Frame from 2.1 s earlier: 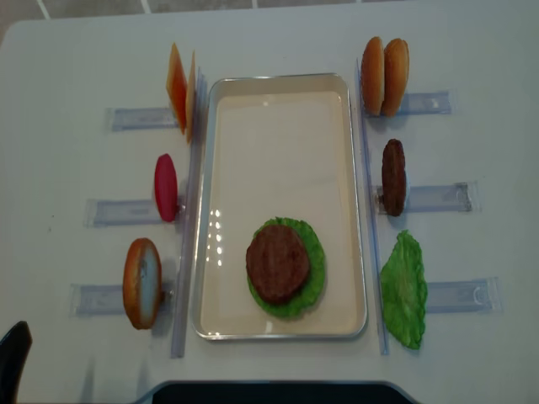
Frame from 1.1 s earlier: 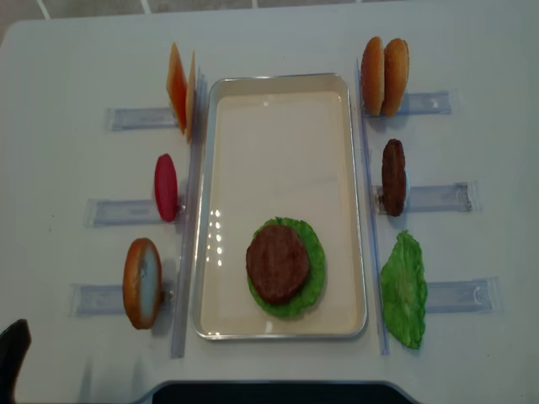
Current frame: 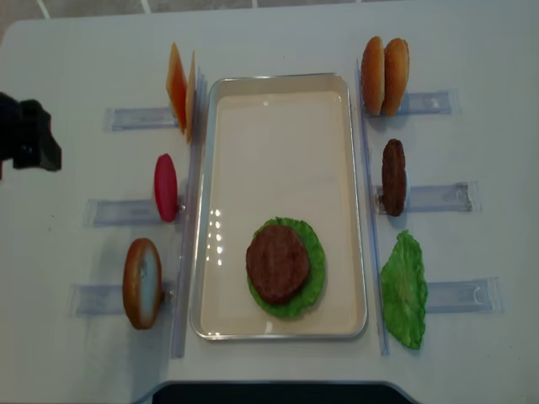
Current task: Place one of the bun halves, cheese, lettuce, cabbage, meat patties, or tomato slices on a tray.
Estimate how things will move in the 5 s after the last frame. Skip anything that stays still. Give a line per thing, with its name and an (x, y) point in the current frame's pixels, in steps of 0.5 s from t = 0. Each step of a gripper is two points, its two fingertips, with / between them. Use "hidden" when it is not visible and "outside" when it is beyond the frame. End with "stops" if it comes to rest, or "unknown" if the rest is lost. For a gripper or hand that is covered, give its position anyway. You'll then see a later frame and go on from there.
orange cheese slice: (190, 97) (190, 97) (190, 97) (190, 97) (190, 97) (190, 97) (190, 97) (190, 96) (194, 91) (218, 84) (239, 158)
black gripper: (25, 164)/(60, 163) (39, 96)/(86, 86) (76, 56)/(121, 46) (131, 40)/(175, 34) (175, 50)/(219, 48) (181, 70)/(223, 70) (183, 82)/(220, 85) (183, 88)/(210, 93) (194, 82)/(202, 84) (213, 72)/(220, 74) (232, 148)/(238, 148)

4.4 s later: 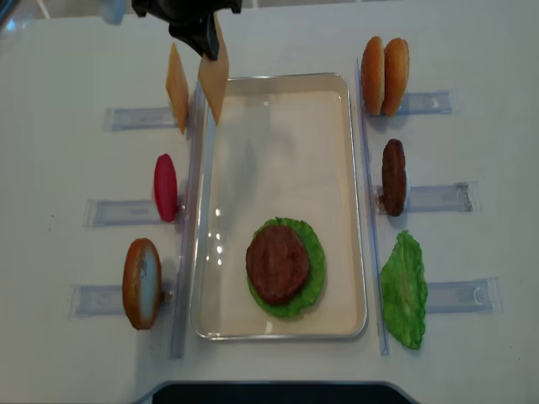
orange cheese slice: (214, 69) (235, 143) (256, 218) (268, 250) (274, 254) (278, 259) (274, 267) stops
black gripper: (210, 57)/(216, 59) (228, 133)/(234, 133) (246, 208)/(252, 207) (257, 242)/(263, 240) (264, 245)/(270, 245) (263, 242)/(272, 244) (249, 230)/(267, 240) (234, 171)/(252, 189) (126, 108)/(142, 131) (90, 184)/(107, 187) (61, 272)/(79, 252)

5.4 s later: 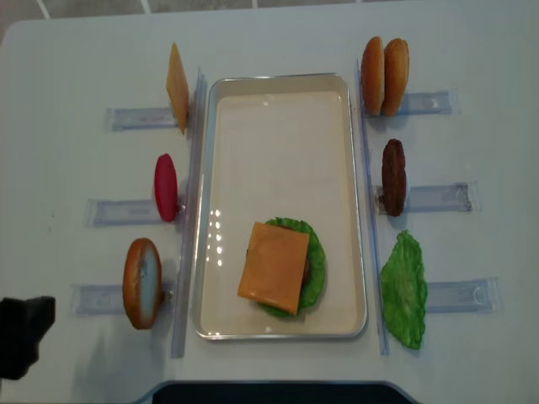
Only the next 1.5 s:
black gripper: (35, 350)/(55, 310) (0, 340)/(37, 321) (0, 333)/(31, 323) (0, 329)/(28, 325)

